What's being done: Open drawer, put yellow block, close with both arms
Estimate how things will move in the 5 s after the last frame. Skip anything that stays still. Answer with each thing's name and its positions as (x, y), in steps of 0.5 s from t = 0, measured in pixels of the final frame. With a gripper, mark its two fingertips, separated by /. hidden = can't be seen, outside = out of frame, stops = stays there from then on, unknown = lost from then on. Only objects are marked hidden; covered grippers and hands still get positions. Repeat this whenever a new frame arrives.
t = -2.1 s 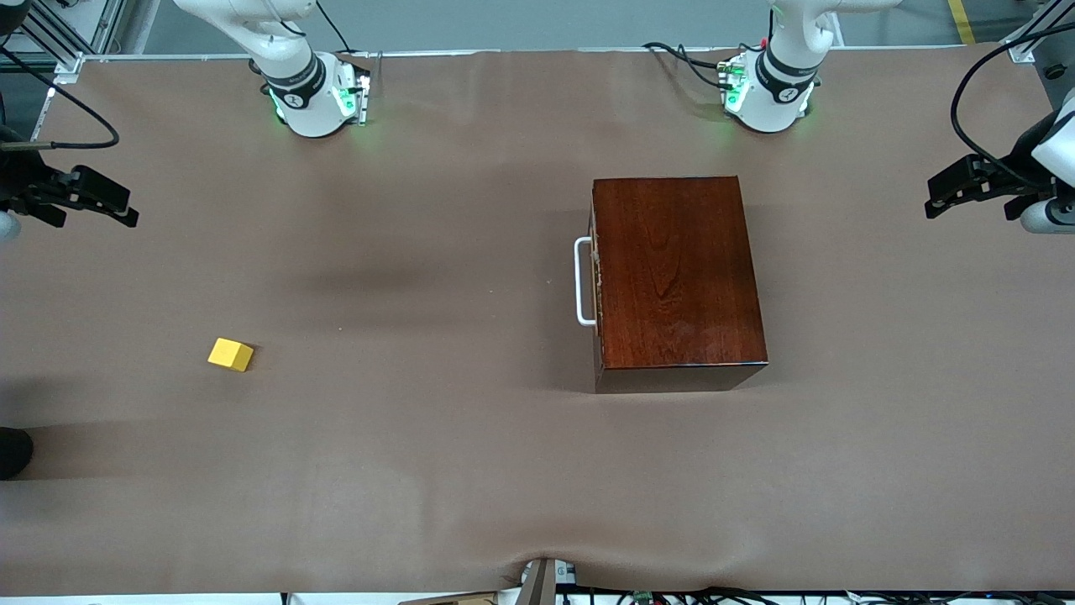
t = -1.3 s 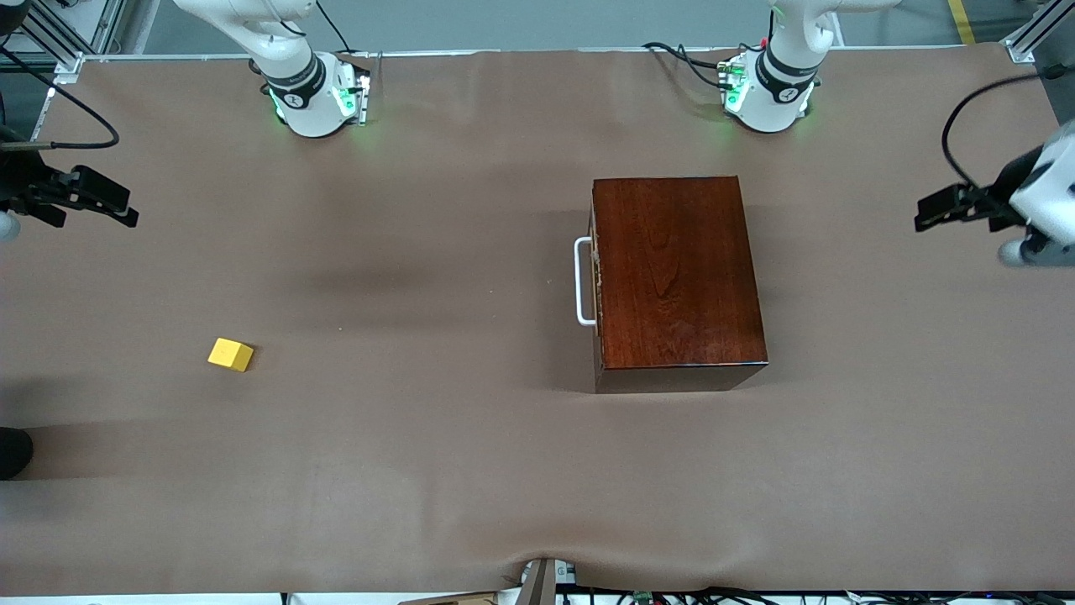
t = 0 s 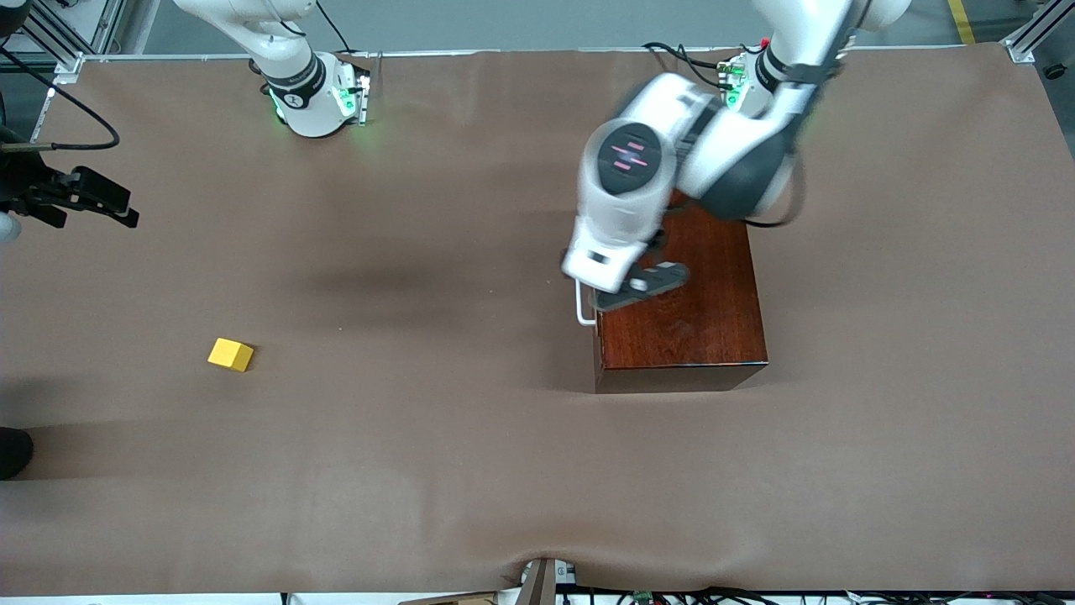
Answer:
wooden drawer with white handle: (662, 281) (662, 281) (661, 281) (651, 281) (640, 282) (630, 282) (624, 282) (617, 282) (596, 282) (576, 282) (576, 282)
robot's left gripper: (585, 273)/(637, 255) (524, 269)/(571, 254) (532, 274)/(579, 264) (536, 281)/(582, 273) (528, 294)/(574, 286) (495, 294)/(543, 291) (492, 292)/(539, 288) (487, 288)/(534, 284) (468, 285)/(515, 284) (427, 273)/(476, 276) (464, 283)/(519, 277)
robot's right gripper: (67, 221)/(134, 221) (67, 222)/(134, 221) (67, 222)/(134, 221) (67, 222)/(134, 221) (67, 222)/(133, 222) (24, 229)/(92, 234) (3, 244)/(65, 254) (85, 291)/(138, 302) (150, 327)/(195, 338) (194, 350)/(233, 361) (216, 351)/(241, 359)

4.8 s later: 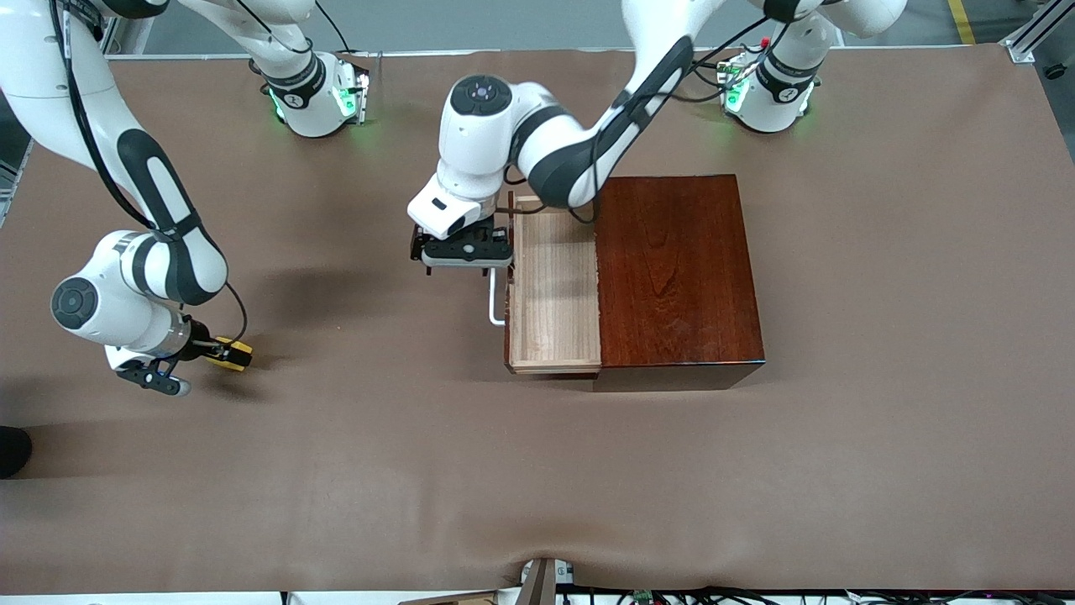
yellow block: (230, 355) (196, 339) (188, 312) (293, 269) (502, 239) (520, 265) (536, 291) (552, 318) stops
robot's left gripper: (429, 272)/(480, 273) (555, 322)/(611, 306) (704, 354)/(762, 336) (869, 281)/(934, 278) (890, 220)/(959, 218) (885, 220)/(955, 219) (882, 221)/(950, 220) (831, 232)/(894, 217) (712, 260)/(766, 235) (551, 284)/(592, 251) (482, 283)/(499, 239)
robot's right gripper: (208, 348)/(244, 360) (208, 352)/(231, 359) (145, 300)/(178, 304) (279, 269)/(313, 272) (489, 238)/(522, 242) (537, 296)/(566, 300) (540, 316)/(568, 320) (525, 311)/(573, 318) (451, 264)/(509, 273) (215, 259)/(281, 265) (65, 244)/(132, 250)

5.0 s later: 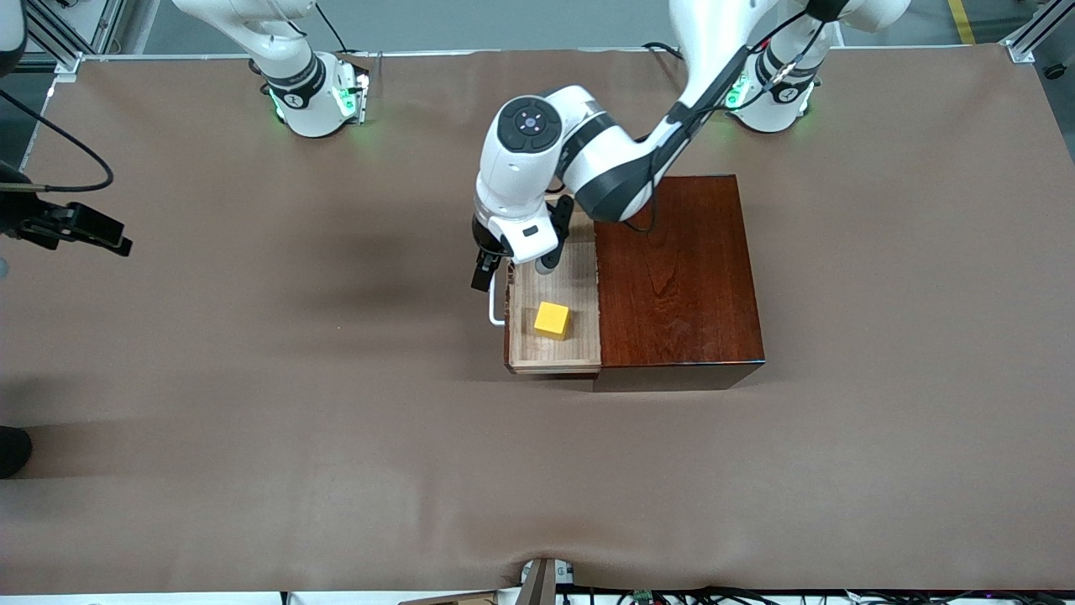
yellow block: (553, 319) (553, 319) (570, 319) (581, 319) hidden hidden hidden hidden hidden hidden hidden
wooden drawer with white handle: (576, 282) (577, 282) (596, 282) (618, 282) (645, 281) (660, 281) stops
robot's left gripper: (480, 284)/(495, 240) (492, 299)/(495, 255) (507, 300)/(510, 257) (557, 302)/(558, 258) (585, 304)/(583, 258) (572, 285)/(573, 240) (628, 309)/(628, 257) (805, 349)/(811, 288) (884, 294)/(922, 248) (930, 244)/(987, 220) (928, 213)/(997, 210)

